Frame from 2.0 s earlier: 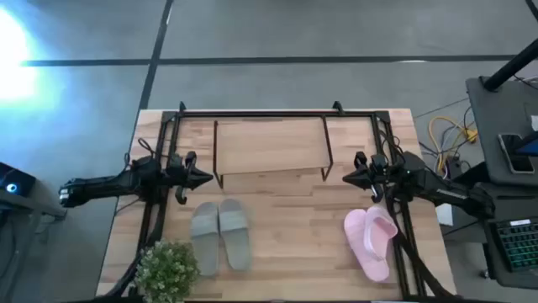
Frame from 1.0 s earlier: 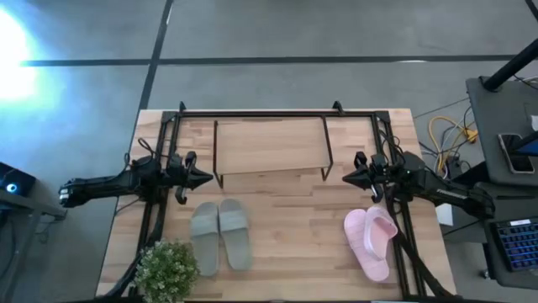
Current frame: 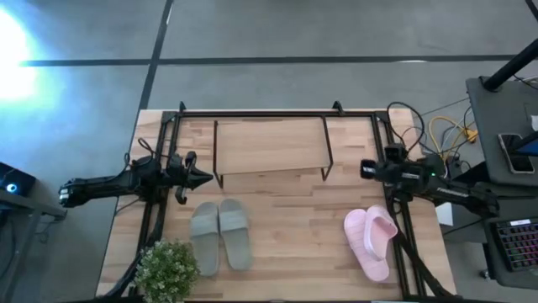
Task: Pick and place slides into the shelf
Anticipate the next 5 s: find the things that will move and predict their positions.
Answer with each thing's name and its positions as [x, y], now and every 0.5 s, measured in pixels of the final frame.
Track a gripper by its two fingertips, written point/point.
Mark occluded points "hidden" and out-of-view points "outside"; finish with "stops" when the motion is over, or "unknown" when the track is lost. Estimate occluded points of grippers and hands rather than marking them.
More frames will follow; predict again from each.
pink slide sandal: [380, 233] [380, 233] [380, 233] [380, 233] [380, 233] [380, 233] [379, 232] [376, 232] [373, 227] [363, 226] [324, 192]
robot's right gripper: [375, 176]/[375, 176] [375, 165]/[375, 165] [341, 212]/[341, 212] [375, 226]/[375, 226] [375, 243]/[375, 242] [385, 244]/[391, 240] [381, 226]/[389, 220] [384, 212]/[392, 207] [381, 212]/[382, 211] [360, 210]/[360, 210] [324, 168]/[325, 167]

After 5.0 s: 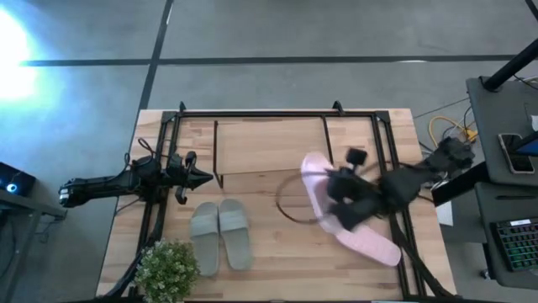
pink slide sandal: [324, 192] [288, 155] [278, 135] [266, 141] stops
robot's right gripper: [324, 168]/[325, 167] [289, 135]/[289, 135] [280, 117]/[280, 116] [271, 123]/[272, 123] [269, 125]/[269, 125] [265, 130]/[267, 125] [266, 128]/[268, 120] [282, 150]/[284, 140] [327, 180]/[331, 169] [376, 198]/[382, 194] [376, 209]/[376, 209]

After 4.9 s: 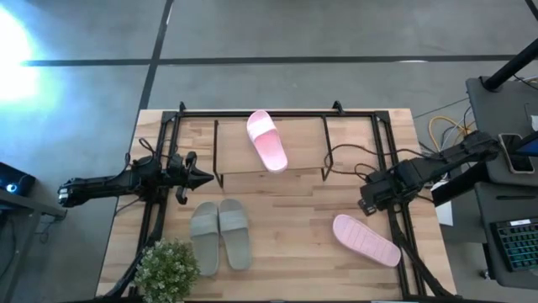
pink slide sandal: [367, 240] [367, 240] [367, 240] [367, 240] [367, 240] [367, 240] [367, 240] [367, 240] [367, 240] [363, 245] [351, 260]
robot's right gripper: [377, 208]/[377, 208] [366, 214]/[366, 214] [354, 215]/[354, 215] [316, 176]/[316, 176] [340, 205]/[340, 205] [364, 213]/[364, 213] [374, 215]/[374, 215] [375, 235]/[375, 235] [373, 221]/[373, 221] [373, 239]/[373, 239] [358, 257]/[358, 257]

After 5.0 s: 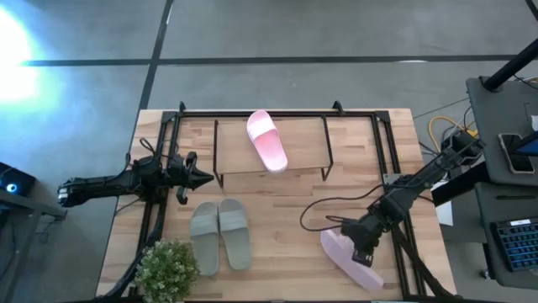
pink slide sandal: [351, 260] [344, 268] [336, 275] [333, 279] [333, 279] [333, 279] [329, 270] [322, 254] [311, 230] [319, 131] [303, 117]
robot's right gripper: [358, 257]/[358, 257] [347, 267]/[347, 267] [335, 257]/[335, 257] [346, 256]/[349, 249] [336, 253]/[343, 252] [332, 283]/[339, 282] [320, 277]/[328, 277] [305, 245]/[311, 246] [300, 216]/[300, 217] [321, 116]/[321, 116] [299, 102]/[299, 102]

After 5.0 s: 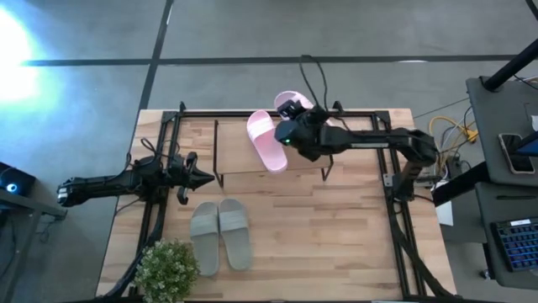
pink slide sandal: [303, 117] [297, 121] [290, 125] [297, 125] [297, 122] [297, 122] [298, 123] [304, 125] [305, 130] [301, 137] [299, 140]
robot's right gripper: [299, 102]/[299, 102] [290, 107]/[294, 111] [272, 120]/[282, 120] [285, 130]/[295, 131] [292, 123]/[302, 123] [310, 129]/[310, 129] [312, 126]/[312, 126] [306, 140]/[306, 140] [300, 156]/[300, 156] [305, 167]/[305, 167] [300, 154]/[300, 154]

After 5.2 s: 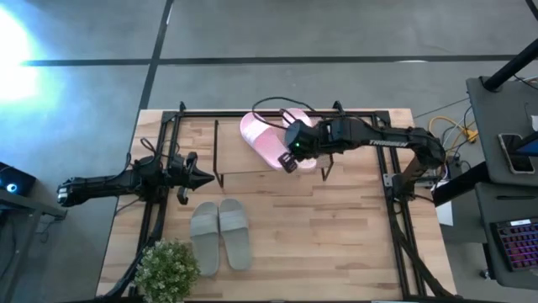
pink slide sandal: [266, 141] [265, 141] [265, 141] [266, 142] [266, 142] [266, 142] [266, 142] [265, 143] [259, 144] [255, 145] [254, 145]
pink slide sandal: [299, 140] [299, 140] [299, 140] [297, 140] [295, 140] [295, 140] [295, 140] [292, 141] [286, 143] [282, 144] [281, 145]
robot's right gripper: [291, 152]/[291, 152] [274, 156]/[274, 156] [280, 162]/[280, 162] [269, 168]/[269, 168] [260, 160]/[260, 160] [301, 126]/[301, 126] [315, 123]/[315, 123] [310, 128]/[310, 128] [301, 133]/[301, 133] [296, 134]/[296, 134] [313, 137]/[313, 137]

